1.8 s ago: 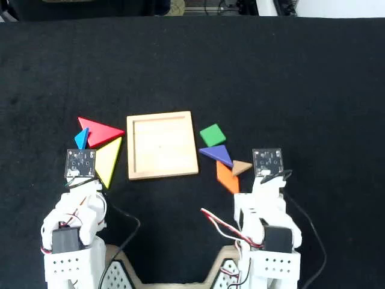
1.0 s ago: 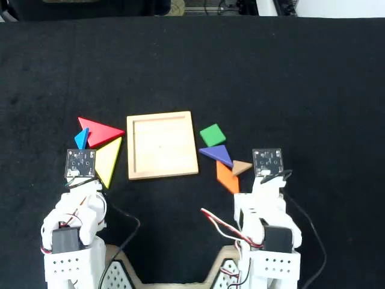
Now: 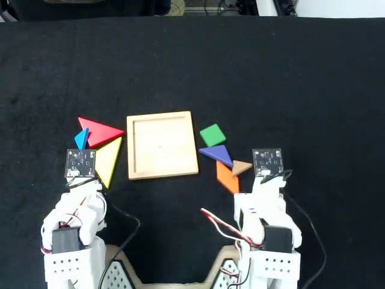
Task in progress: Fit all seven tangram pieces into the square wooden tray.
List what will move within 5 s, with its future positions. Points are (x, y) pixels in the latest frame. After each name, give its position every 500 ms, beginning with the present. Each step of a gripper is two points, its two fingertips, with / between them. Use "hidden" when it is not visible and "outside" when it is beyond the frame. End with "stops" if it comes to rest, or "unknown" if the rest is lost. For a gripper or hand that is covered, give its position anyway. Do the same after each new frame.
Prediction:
left gripper: (88, 176)/(82, 176) (88, 165)/(79, 165) (76, 148)/(68, 148) (87, 142)/(69, 141) (106, 150)/(81, 144) (115, 162)/(90, 148) (124, 162)/(91, 148) (124, 164)/(92, 148) (122, 165)/(94, 147) (119, 165)/(95, 147) (118, 165)/(96, 146)
right gripper: (259, 178)/(265, 178) (258, 176)/(264, 176) (240, 155)/(251, 152) (226, 135)/(238, 131) (224, 134)/(235, 129) (224, 138)/(234, 133) (224, 139)/(234, 134) stops

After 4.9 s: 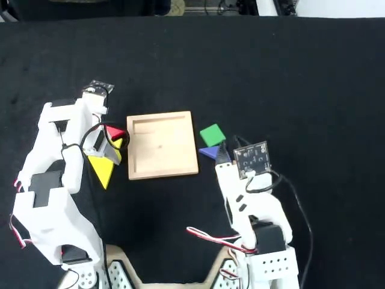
large yellow triangle: (105, 161) (105, 161) (105, 161) (108, 161) (113, 159) (113, 158) (113, 158) (113, 158) (111, 157) (110, 159) (107, 161)
left gripper: (119, 164)/(96, 146) (117, 165)/(96, 147) (117, 166)/(96, 147) (119, 165)/(99, 147) (124, 163)/(103, 145) (128, 161)/(103, 143) (129, 161)/(101, 145) (126, 162)/(100, 146) (125, 160)/(102, 146) (122, 159)/(102, 146) (121, 159)/(99, 148)

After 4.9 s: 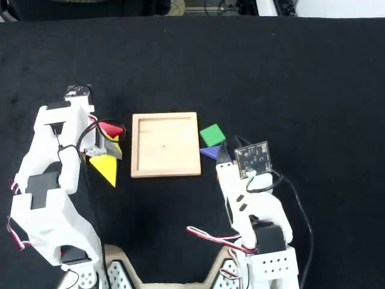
large yellow triangle: (108, 161) (107, 161) (106, 159) (109, 153) (111, 146) (123, 141) (170, 146) (168, 157) (163, 160) (160, 163) (160, 163)
left gripper: (122, 159)/(99, 148) (120, 160)/(99, 148) (119, 161)/(99, 146) (122, 157)/(103, 140) (124, 153)/(106, 134) (134, 151)/(118, 130) (172, 157)/(165, 134) (173, 167)/(165, 143) (177, 164)/(164, 143) (177, 156)/(162, 138) (162, 135)/(147, 123)
right gripper: (224, 141)/(235, 135) (224, 141)/(235, 135) (225, 141)/(236, 135) (231, 139)/(242, 135) (236, 137)/(248, 134) (249, 136)/(261, 134) (291, 134)/(303, 138) (287, 134)/(300, 136) (287, 134)/(300, 136) (285, 133)/(298, 136) (276, 131)/(289, 132)

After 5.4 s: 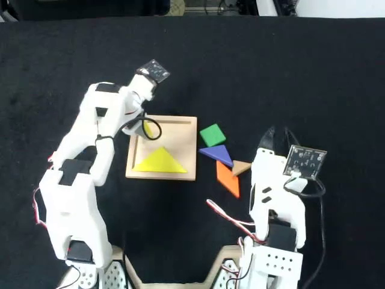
large red triangle: hidden hidden (99, 129) (97, 129) (94, 129) (94, 129) (94, 129) (94, 138) stops
small blue triangle: hidden hidden hidden hidden (67, 144) (63, 144) hidden (58, 149) hidden (57, 149) (57, 149)
left gripper: (151, 139)/(132, 126) (141, 142)/(123, 128) (131, 145)/(113, 129) (104, 141)/(89, 131) (77, 138)/(65, 132) (85, 126)/(71, 121) (94, 109)/(77, 113) (70, 145)/(52, 131) (100, 152)/(78, 128) (109, 160)/(85, 133) (110, 158)/(86, 132)

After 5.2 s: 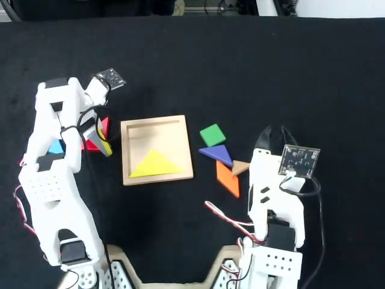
large red triangle: (96, 139) (96, 139) (94, 137) (91, 132) (88, 130) stops
left gripper: (109, 156)/(86, 132) (107, 155)/(86, 132) (105, 152)/(85, 131) (98, 142)/(83, 126) (95, 142)/(79, 125) (94, 148)/(76, 126) (91, 148)/(76, 125) (94, 148)/(77, 124) (98, 148)/(78, 124) (99, 145)/(79, 123) (99, 144)/(80, 123)

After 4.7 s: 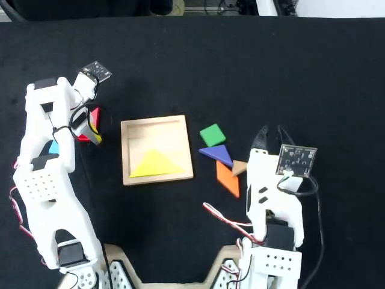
large red triangle: (87, 129) (91, 126) (108, 118) (131, 126) (138, 131) (136, 135) (134, 139) (137, 142) (139, 143) (138, 147) (136, 150)
left gripper: (99, 144)/(79, 123) (102, 142)/(83, 121) (119, 135)/(101, 113) (148, 139)/(126, 118) (159, 139)/(134, 124) (158, 137)/(130, 129) (158, 135)/(127, 135) (160, 134)/(125, 137) (170, 126)/(133, 128) (178, 123)/(143, 131) (177, 120)/(137, 120)
right gripper: (266, 125)/(279, 125) (266, 125)/(279, 125) (268, 125)/(281, 125) (276, 125)/(289, 126) (280, 125)/(292, 126) (280, 125)/(292, 126) (280, 125)/(292, 126) (280, 125)/(292, 126) (277, 125)/(290, 126) stops

